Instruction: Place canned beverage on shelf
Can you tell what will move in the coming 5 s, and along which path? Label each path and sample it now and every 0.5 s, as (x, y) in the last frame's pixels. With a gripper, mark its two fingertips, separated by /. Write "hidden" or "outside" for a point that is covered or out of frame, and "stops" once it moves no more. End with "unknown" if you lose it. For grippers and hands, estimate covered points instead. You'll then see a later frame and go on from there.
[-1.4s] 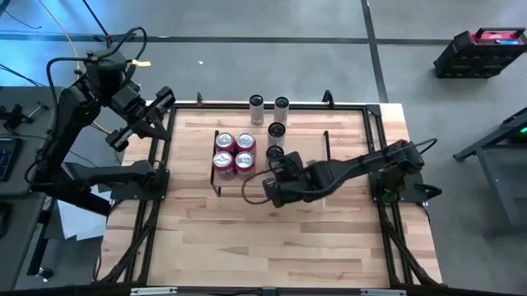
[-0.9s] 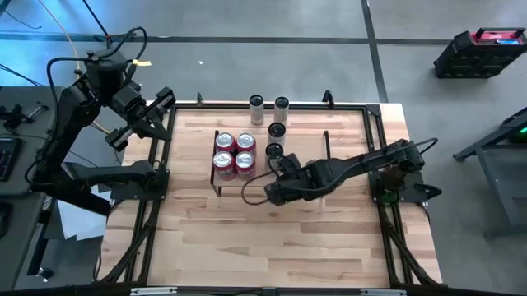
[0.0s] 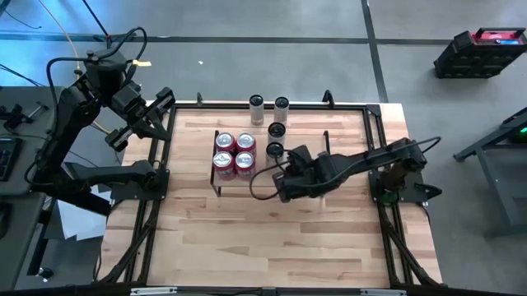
robot's left gripper: (170, 139)/(170, 139) (171, 140)/(170, 140) (171, 140)/(171, 140) (182, 133)/(182, 133) (188, 129)/(188, 129) stops
robot's right gripper: (290, 165)/(294, 163) (274, 156)/(278, 152) (256, 155)/(260, 137) (260, 157)/(259, 139) (270, 165)/(265, 147) (268, 169)/(263, 151) (286, 162)/(283, 142) (295, 116)/(302, 99) (281, 122)/(287, 105) (280, 120)/(287, 103) (283, 113)/(292, 97)

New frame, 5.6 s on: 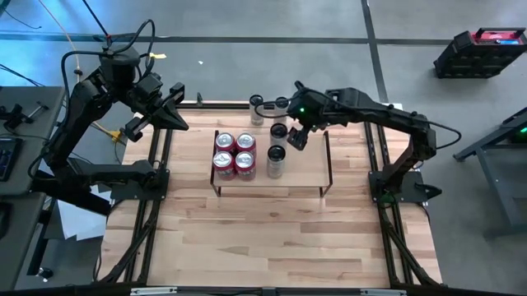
robot's left gripper: (188, 128)/(188, 128) (188, 128)/(188, 128) (188, 128)/(188, 128) (188, 128)/(188, 128) (188, 128)/(188, 128) (188, 128)/(188, 128) (188, 128)/(188, 128) (187, 129)/(187, 129) (186, 135)/(186, 135) (182, 148)/(182, 148) (198, 140)/(198, 140)
robot's right gripper: (289, 133)/(298, 119) (284, 140)/(292, 126) (289, 144)/(293, 127) (282, 146)/(283, 128) (279, 144)/(281, 126) (277, 143)/(280, 126) (273, 139)/(277, 121) (282, 135)/(287, 118) (292, 160)/(299, 143) (275, 176)/(286, 160) (285, 103)/(303, 93)

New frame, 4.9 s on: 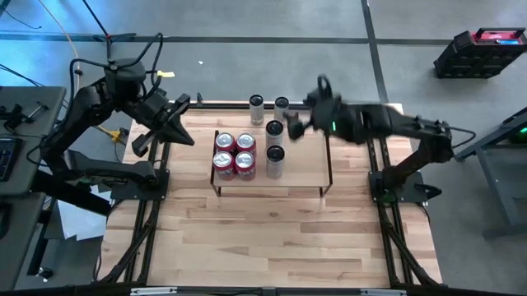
robot's left gripper: (193, 144)/(193, 145) (227, 111)/(227, 111) (238, 71)/(238, 71) (238, 54)/(238, 54) (227, 53)/(227, 53) (226, 58)/(226, 58) (226, 64)/(226, 64) (233, 73)/(233, 73) (235, 77)/(235, 77) stops
robot's right gripper: (284, 114)/(302, 103) (291, 94)/(301, 77) (285, 105)/(289, 90) (279, 106)/(286, 91) (277, 104)/(284, 89) (278, 111)/(283, 96) (277, 111)/(277, 95) (279, 113)/(276, 96) (279, 115)/(277, 99) (280, 114)/(278, 100) (280, 115)/(278, 104)

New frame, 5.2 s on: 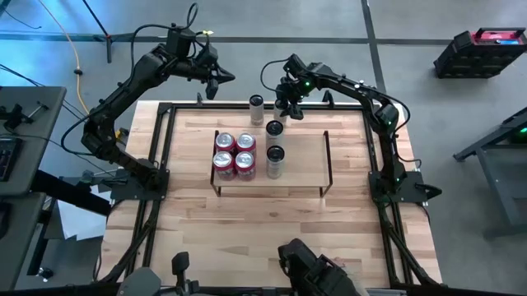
silver can with black lid: (281, 110) (280, 109) (289, 102) (303, 105) (311, 130) (309, 142) (305, 140) stops
robot's left gripper: (234, 78)/(234, 78) (234, 78)/(234, 78) (229, 79)/(229, 79) (223, 81)/(223, 81) (229, 89)/(229, 89) (230, 88)/(230, 88) (235, 87)/(235, 87) (235, 87)/(235, 87) (234, 85)/(234, 85) stops
robot's right gripper: (279, 116)/(277, 105) (280, 114)/(277, 103) (289, 105)/(286, 93) (306, 107)/(303, 93) (313, 138)/(306, 124) (308, 141)/(301, 127) (307, 143)/(300, 130) (307, 144)/(300, 131) (306, 145)/(299, 129) (309, 144)/(303, 128) (313, 140)/(308, 123)

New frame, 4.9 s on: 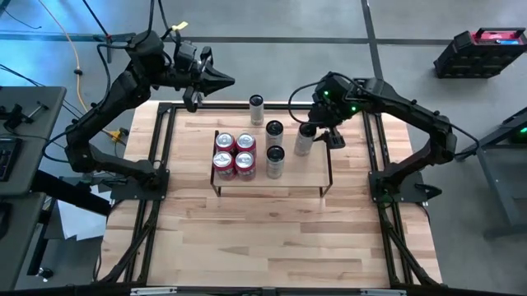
robot's left gripper: (235, 81)/(235, 82) (240, 84)/(240, 84) (243, 85)/(243, 85) (243, 85)/(243, 85) (242, 106)/(242, 106) (243, 116)/(243, 116) (243, 116)/(243, 116) (243, 116)/(243, 116) (243, 119)/(243, 119) (246, 120)/(246, 120) (247, 127)/(247, 127)
robot's right gripper: (313, 140)/(308, 124) (315, 138)/(311, 122) (318, 126)/(317, 109) (318, 141)/(327, 128) (305, 139)/(320, 126) (298, 136)/(317, 123) (294, 134)/(310, 123) (296, 136)/(307, 126) (296, 139)/(304, 127) (304, 133)/(308, 120) (307, 143)/(306, 129)

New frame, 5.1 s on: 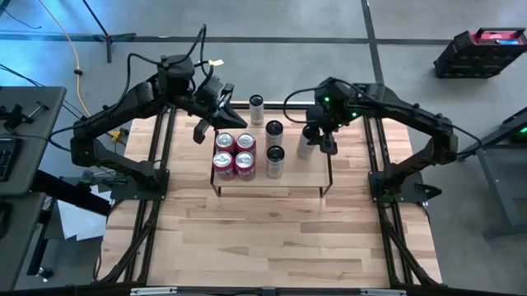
robot's left gripper: (247, 126)/(247, 126) (248, 124)/(248, 124) (248, 123)/(248, 123) (248, 123)/(248, 123) (248, 123)/(248, 123) (248, 122)/(248, 122) (248, 120)/(248, 120) (248, 116)/(248, 117) stops

